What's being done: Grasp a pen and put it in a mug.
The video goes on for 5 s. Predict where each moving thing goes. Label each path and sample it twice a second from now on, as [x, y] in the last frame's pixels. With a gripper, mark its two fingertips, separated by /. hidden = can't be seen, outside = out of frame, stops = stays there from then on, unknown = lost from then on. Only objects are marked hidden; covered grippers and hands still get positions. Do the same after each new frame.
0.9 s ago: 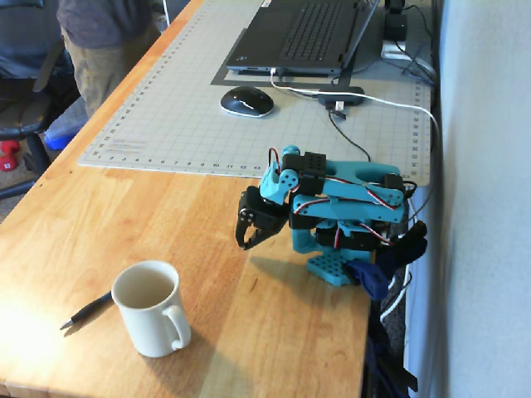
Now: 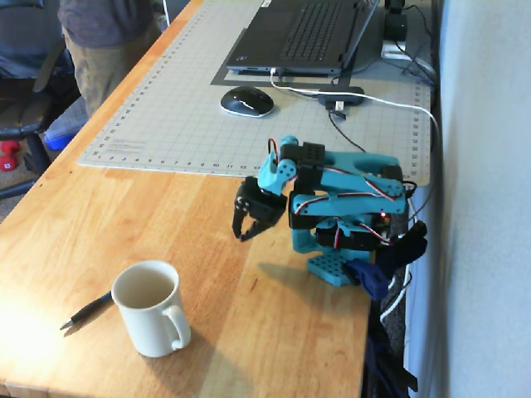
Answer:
blue and black pen: [101, 302] [101, 302] [101, 302] [101, 302] [101, 302] [101, 303] [94, 288] [77, 240] [92, 193] [119, 200] [120, 238]
black robot gripper: [238, 238]/[241, 241] [192, 241]/[196, 250] [147, 244]/[151, 259] [111, 256]/[117, 275] [113, 279]/[123, 295] [116, 287]/[122, 297] [112, 280]/[115, 287] [94, 234]/[97, 242] [93, 176]/[95, 184] [108, 182]/[108, 188] [109, 224]/[108, 229]

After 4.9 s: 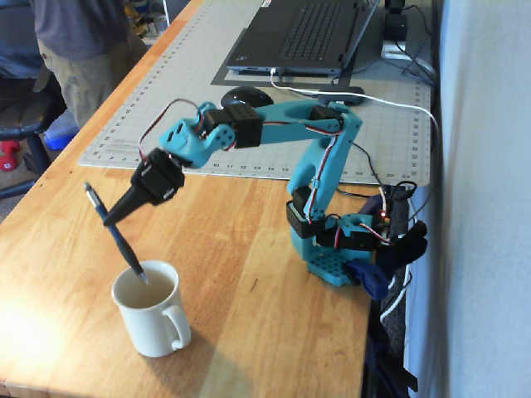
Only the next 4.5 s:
blue and black pen: [116, 234] [135, 255] [150, 276] [149, 287] [154, 285] stops
black robot gripper: [105, 220]/[105, 225] [123, 239]/[123, 247] [138, 252]/[141, 264] [145, 238]/[152, 257] [147, 185]/[160, 202] [164, 173]/[181, 188] [220, 212]/[239, 225] [228, 234]/[241, 241] [233, 243]/[243, 247] [238, 244]/[244, 247]

